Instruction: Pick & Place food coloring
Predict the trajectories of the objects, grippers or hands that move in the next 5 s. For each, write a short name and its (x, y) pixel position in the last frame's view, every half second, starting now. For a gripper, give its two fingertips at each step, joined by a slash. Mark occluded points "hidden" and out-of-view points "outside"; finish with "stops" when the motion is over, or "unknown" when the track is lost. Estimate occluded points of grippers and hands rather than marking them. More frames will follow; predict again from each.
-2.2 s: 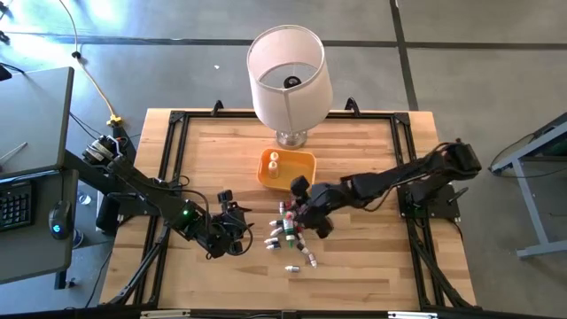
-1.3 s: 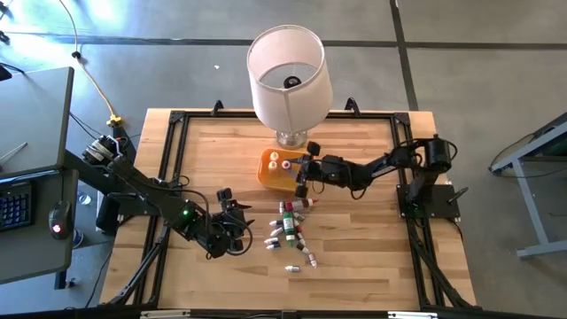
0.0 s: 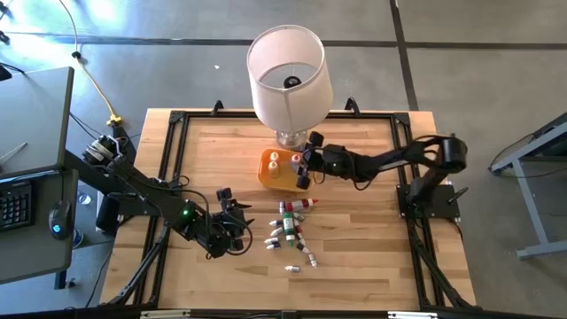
robot's right gripper: (285, 162)/(288, 152) (304, 221)/(302, 211) (312, 212)/(311, 199) (311, 210)/(309, 197) (308, 211)/(307, 199) (308, 210)/(306, 204) (307, 204)/(306, 197) (315, 178)/(313, 171) (321, 169)/(318, 163) (319, 161)/(315, 154) (316, 158)/(311, 150)

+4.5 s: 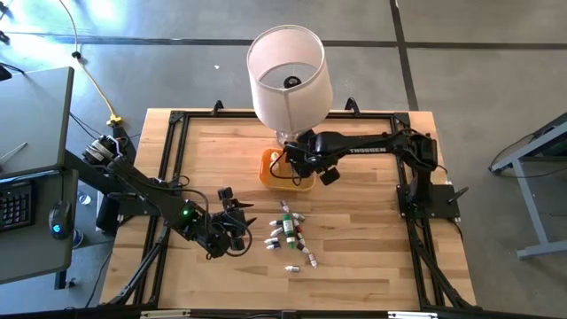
small blue dropper bottle: (271, 240) (271, 240) (271, 240) (271, 240) (271, 240) hidden hidden hidden (260, 245) stops
robot's left gripper: (254, 205)/(256, 217) (254, 205)/(256, 217) (254, 207)/(256, 219) (255, 223)/(255, 235) (270, 238)/(268, 250) (271, 230)/(270, 242) (271, 227)/(267, 237) (271, 220)/(267, 230) (273, 222)/(268, 231) (280, 220)/(276, 230) (287, 219)/(283, 229)
robot's right gripper: (319, 161)/(315, 154) (316, 158)/(311, 150) (325, 170)/(322, 162) (300, 228)/(299, 219) (293, 245)/(294, 237) (294, 227)/(295, 223) (286, 224)/(286, 220) (277, 218)/(277, 213) (287, 216)/(287, 212) (306, 207)/(306, 204) (332, 196)/(332, 195)

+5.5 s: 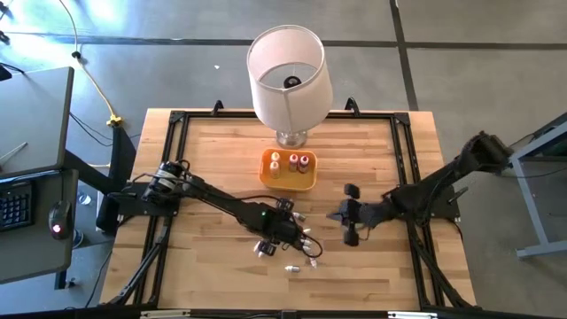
robot's left gripper: (286, 221)/(281, 231) (284, 220)/(280, 231) (283, 218)/(279, 228) (282, 218)/(278, 228) (279, 220)/(275, 230) (278, 221)/(275, 228) (292, 214)/(290, 220) (278, 163)/(280, 171) (277, 172)/(280, 178) stops
robot's right gripper: (327, 216)/(327, 216) (335, 204)/(335, 204) stops

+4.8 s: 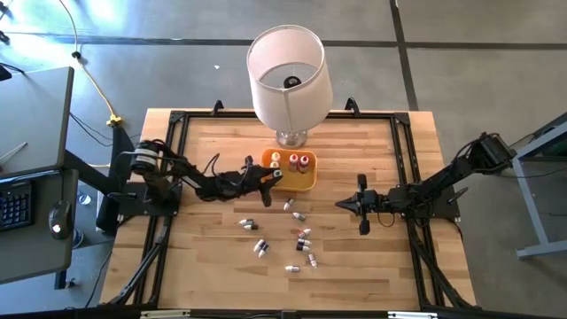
small gray-label dropper bottle: (299, 216) (299, 216) (299, 216) (299, 216) (299, 216) (299, 216) (299, 216) (299, 216) (299, 216) (298, 216) (291, 206)
robot's left gripper: (280, 170)/(282, 176) (278, 172)/(281, 177) (278, 172)/(281, 177) (280, 170)/(283, 175) (279, 170)/(282, 175) (278, 168)/(283, 176) (279, 164)/(284, 173) (268, 159)/(271, 170) (261, 172)/(262, 183) (249, 198)/(249, 208) (244, 210)/(245, 220)
robot's right gripper: (335, 204)/(335, 204) (335, 204)/(335, 204) (335, 204)/(335, 204) (309, 194)/(309, 194) (284, 176)/(284, 176) (284, 171)/(284, 171) (283, 170)/(283, 170) (298, 209)/(298, 209) (299, 223)/(300, 215) (300, 221)/(301, 215) (291, 210)/(292, 204)

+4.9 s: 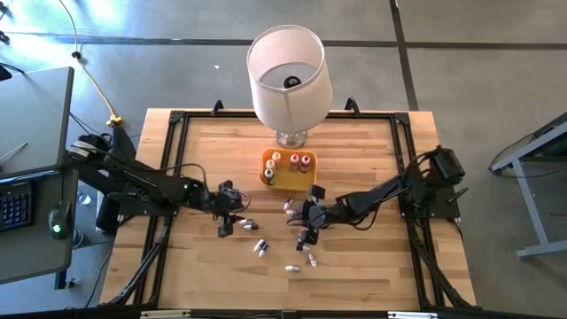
small gray-label dropper bottle: (292, 213) (288, 179) (289, 170) hidden (302, 175) stops
small teal dropper bottle: (246, 222) (247, 221) (250, 218) (265, 203) (281, 186) hidden hidden (283, 183) stops
small violet dropper bottle: (304, 242) (304, 242) (304, 242) (304, 242) (304, 242) (303, 243) (298, 249) (291, 251) stops
robot's left gripper: (245, 208)/(245, 218) (246, 215)/(247, 224) (247, 214)/(248, 220) (264, 208)/(265, 210) (281, 175)/(282, 178) (289, 173)/(291, 181) (288, 185)/(287, 194) (269, 199)/(269, 208) (265, 194)/(267, 203) stops
robot's right gripper: (293, 215)/(294, 210) (295, 175)/(296, 170) (291, 176)/(294, 168) (295, 188)/(297, 182) (312, 209)/(313, 203) (304, 237)/(304, 228) (303, 236)/(303, 229) (310, 227)/(310, 221) (371, 233)/(373, 225) (375, 239)/(383, 236) (370, 236)/(377, 233)

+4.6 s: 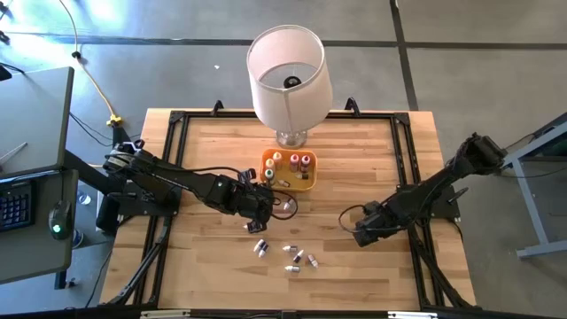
robot's left gripper: (265, 194)/(267, 203) (265, 191)/(267, 200) (266, 192)/(267, 201) (265, 192)/(267, 201) (265, 192)/(267, 201) (247, 167)/(250, 176) (235, 151)/(239, 161) (232, 191)/(234, 198) (250, 220)/(250, 227) (252, 220)/(252, 232) (254, 221)/(254, 233)
robot's right gripper: (371, 239)/(378, 236) (369, 237)/(375, 233) (363, 230)/(369, 225) (352, 219)/(358, 213) (354, 221)/(358, 215) (345, 217)/(347, 214) (290, 173)/(292, 169) (282, 190)/(285, 182) (280, 209)/(281, 200) (277, 208)/(278, 200) (278, 219)/(278, 211)

